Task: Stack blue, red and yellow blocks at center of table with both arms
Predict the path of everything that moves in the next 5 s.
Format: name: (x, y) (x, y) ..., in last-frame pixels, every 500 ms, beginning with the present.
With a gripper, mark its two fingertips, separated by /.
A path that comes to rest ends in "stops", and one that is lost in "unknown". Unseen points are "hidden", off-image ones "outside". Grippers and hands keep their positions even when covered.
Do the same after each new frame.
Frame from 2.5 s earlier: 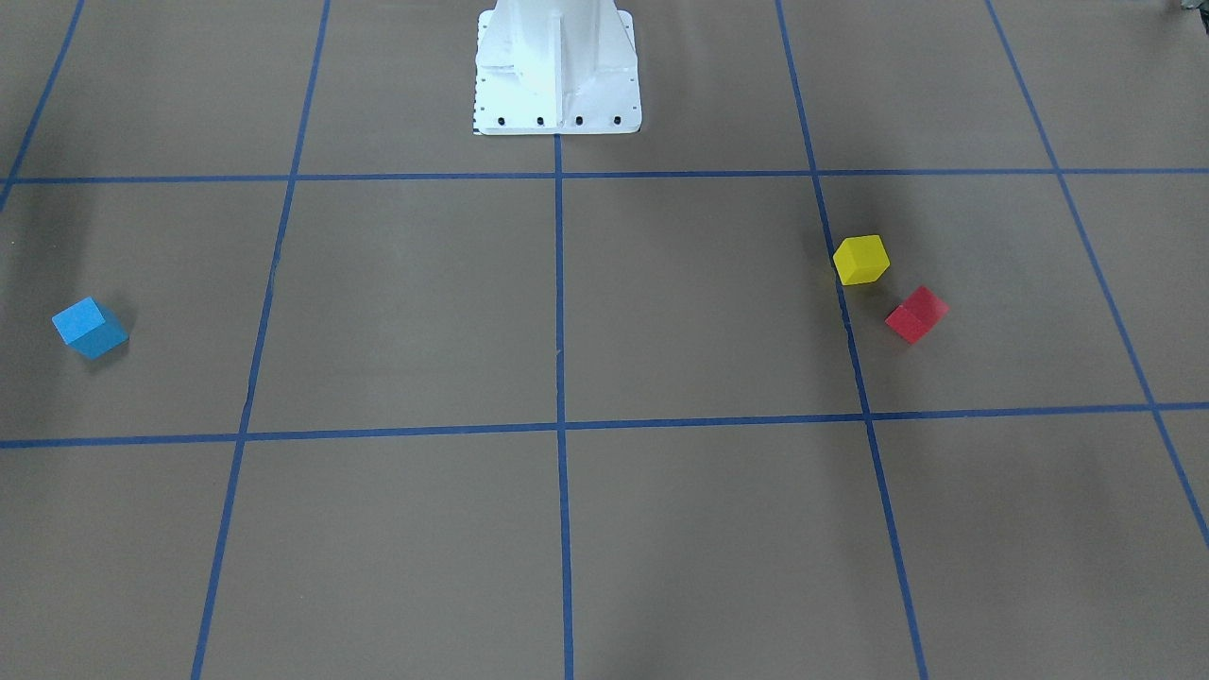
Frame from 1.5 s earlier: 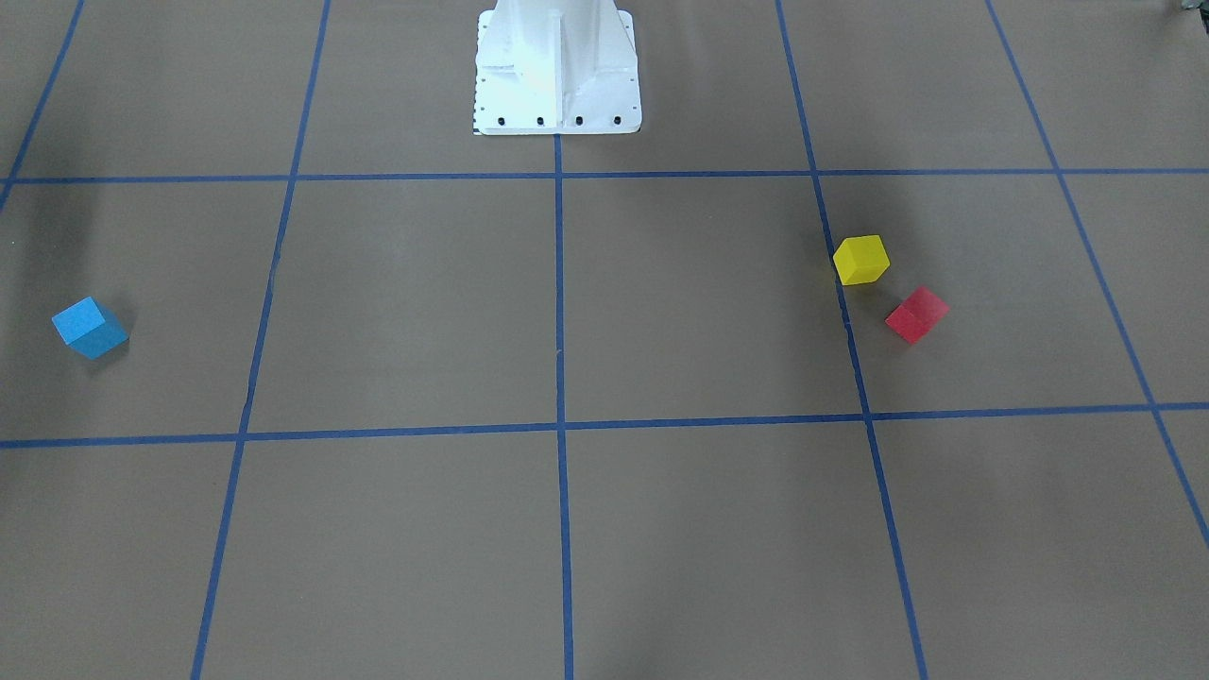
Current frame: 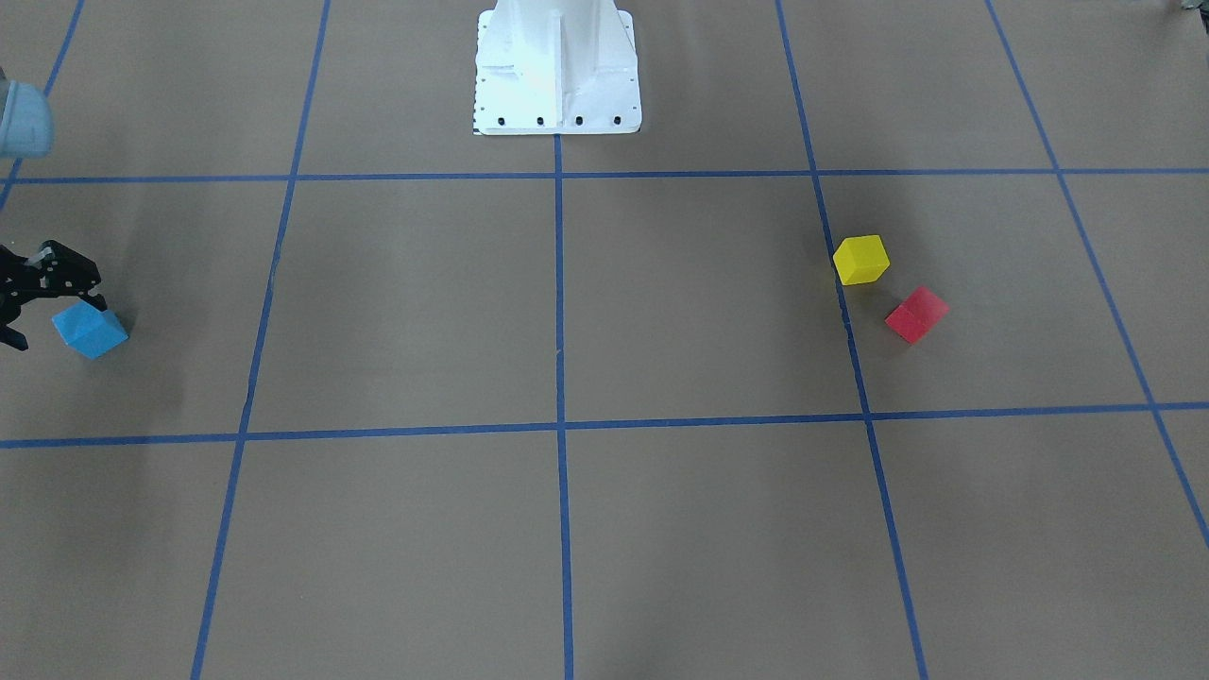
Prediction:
blue block: (89, 329) (89, 329) (89, 329) (89, 329) (107, 337) (141, 354) (175, 370) (366, 356) (485, 345) (540, 339) (550, 336)
robot's right gripper: (100, 305)/(28, 342) (106, 294)/(38, 330) (111, 293)/(45, 329) (113, 297)/(47, 332) (113, 309)/(68, 333) (125, 319)/(87, 341) (192, 348)/(150, 367) (391, 339)/(347, 349) (539, 321)/(497, 319) (556, 312)/(516, 310) (565, 322)/(526, 322)

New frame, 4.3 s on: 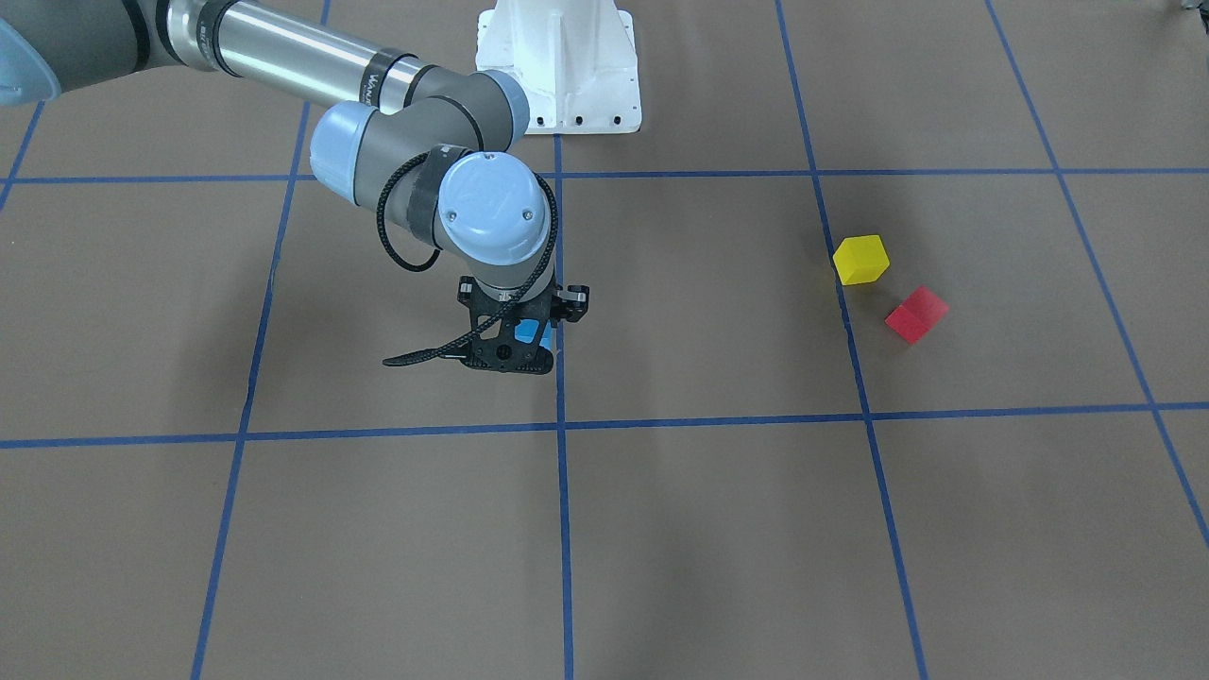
blue block: (535, 340) (546, 337) (553, 333) (557, 329) stops
robot's left gripper: outside outside outside outside outside outside outside/(1135, 294) (1065, 276)/(997, 280) (980, 281)/(918, 297) (996, 293)/(939, 319) (985, 299)/(932, 328)
robot's right gripper: (551, 315)/(510, 313) (562, 319)/(523, 319) (568, 320)/(529, 321) (571, 315)/(533, 316) (589, 308)/(533, 309) (593, 309)/(523, 311) (419, 346)/(341, 339) (221, 373)/(136, 375) (108, 375)/(15, 390) (92, 378)/outside (92, 379)/outside

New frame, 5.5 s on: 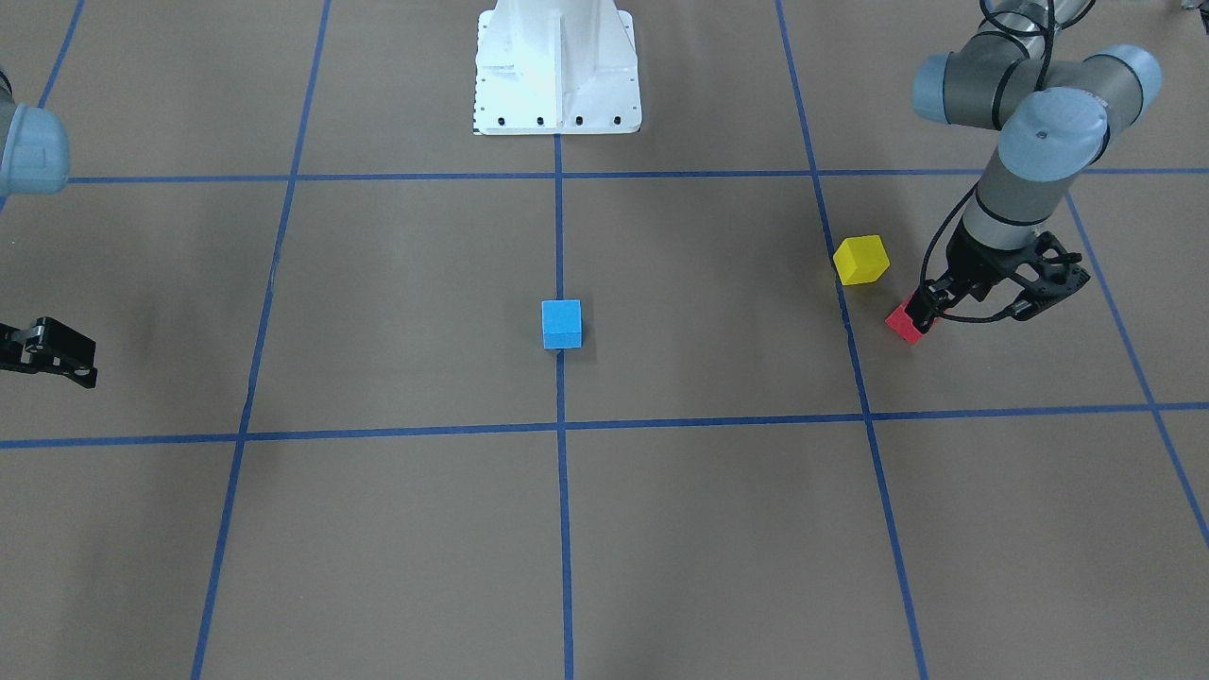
red block: (916, 315) (916, 315) (916, 315) (917, 315) (919, 314) (920, 314) (776, 304) (623, 293) (578, 302) (566, 309) (566, 308)
robot's left gripper: (972, 300)/(920, 329) (959, 301)/(907, 328) (946, 298)/(894, 324) (938, 298)/(889, 322) (929, 305)/(899, 320) (931, 300)/(896, 314) (786, 288)/(744, 297) (632, 282)/(589, 285) (590, 295)/(550, 296) stops

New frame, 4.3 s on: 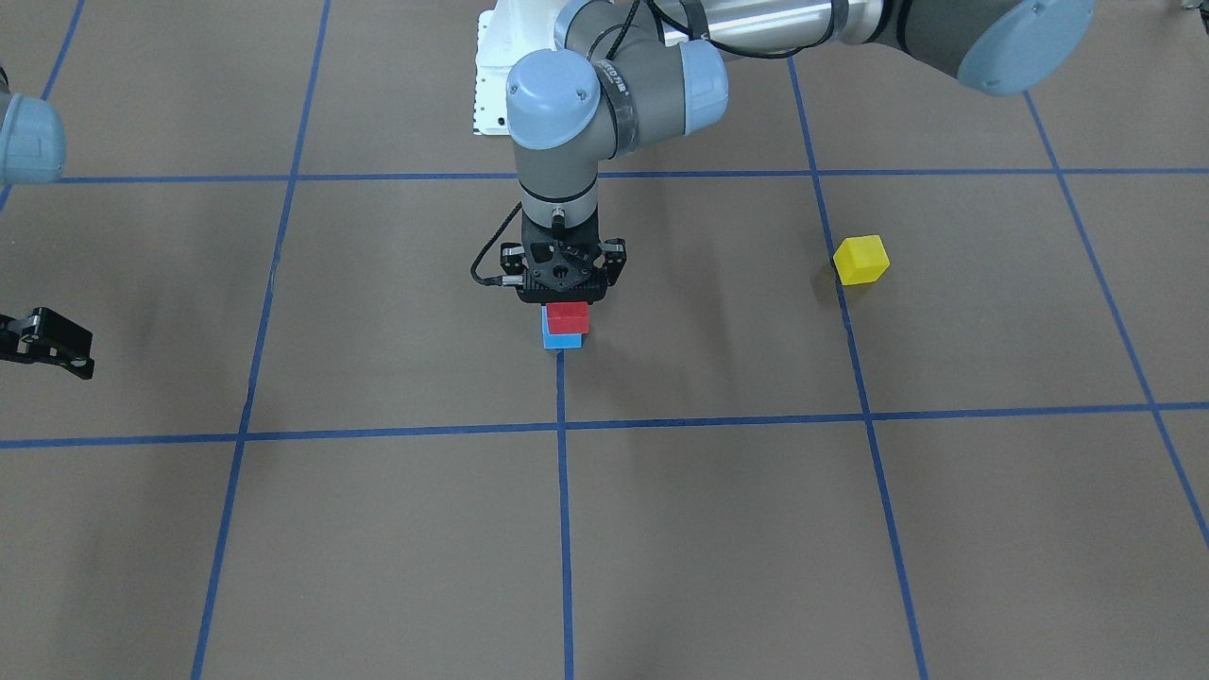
robot's left gripper: (586, 301)/(546, 302) (585, 302)/(545, 302) (582, 299)/(542, 300) (592, 296)/(534, 297) (599, 291)/(529, 293) (719, 263)/(645, 263) (821, 255)/(747, 254) (880, 260)/(811, 258) (897, 270)/(830, 271) (903, 279)/(838, 283) (908, 279)/(843, 283)

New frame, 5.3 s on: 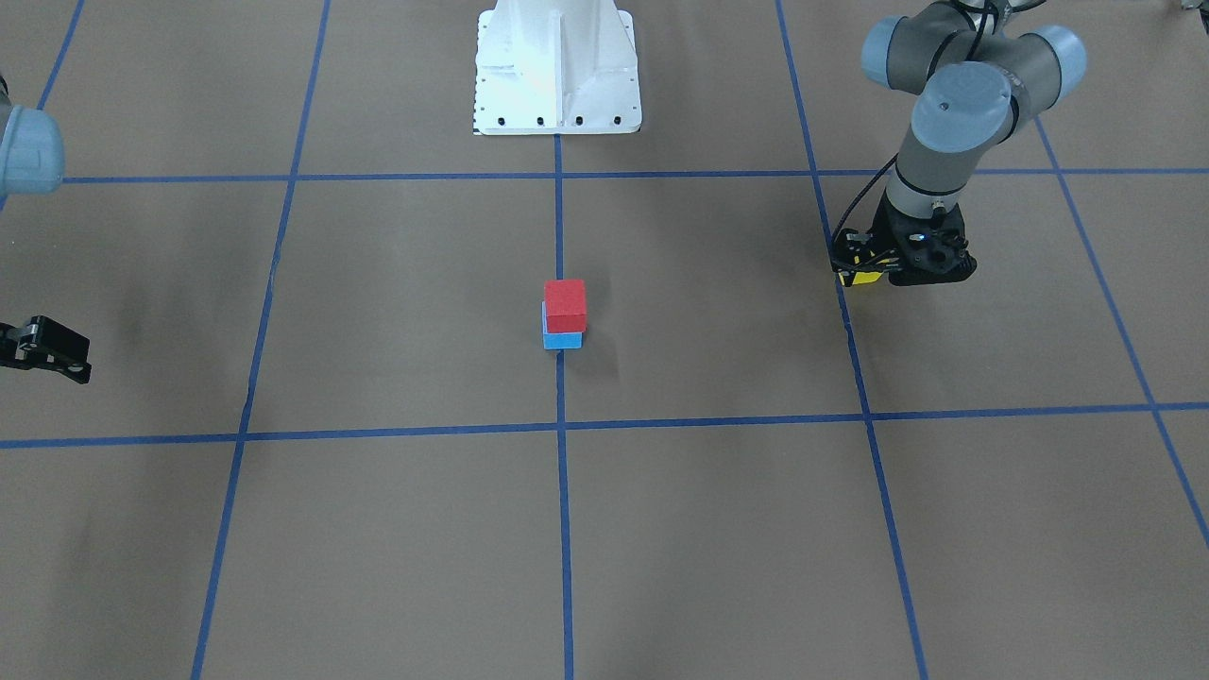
yellow block: (861, 261) (861, 261) (860, 261) (858, 260) (855, 248) (853, 237) (811, 237) (712, 252) (632, 264) (604, 268) (576, 271)
robot's left gripper: (912, 278)/(848, 283) (907, 275)/(845, 282) (901, 268)/(839, 274) (887, 258)/(827, 264) (878, 255)/(824, 260) (870, 250)/(834, 253) (852, 223)/(812, 228) (757, 212)/(711, 219) (636, 267)/(591, 269) (600, 269)/(556, 268) (589, 282)/(546, 282)
robot's right gripper: (84, 375)/outside (83, 376)/outside (81, 375)/outside (80, 373)/outside (80, 366)/outside (81, 354)/outside stops

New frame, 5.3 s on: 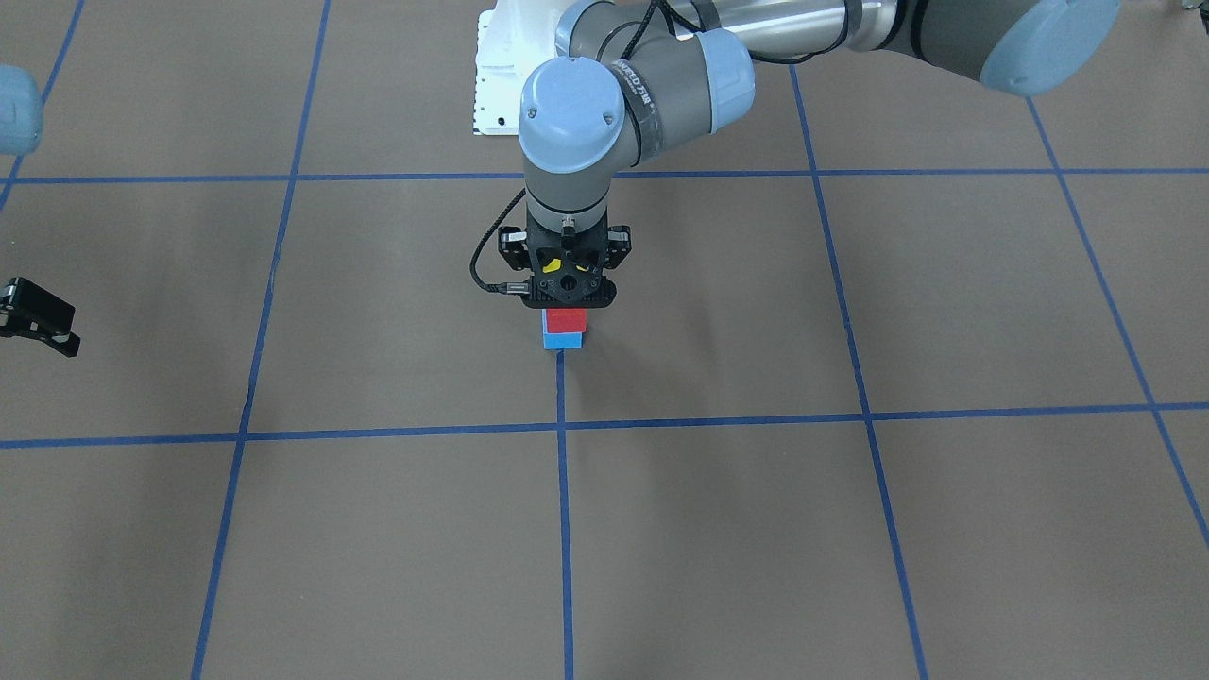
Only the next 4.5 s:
robot's left gripper: (584, 276)/(542, 276) (580, 274)/(537, 274) (599, 275)/(527, 274) (702, 287)/(625, 286) (1021, 356)/(935, 344) outside outside outside outside outside
robot's right gripper: (72, 349)/outside (70, 350)/outside (69, 350)/outside (65, 345)/outside (62, 344)/outside (23, 343)/outside outside outside outside outside

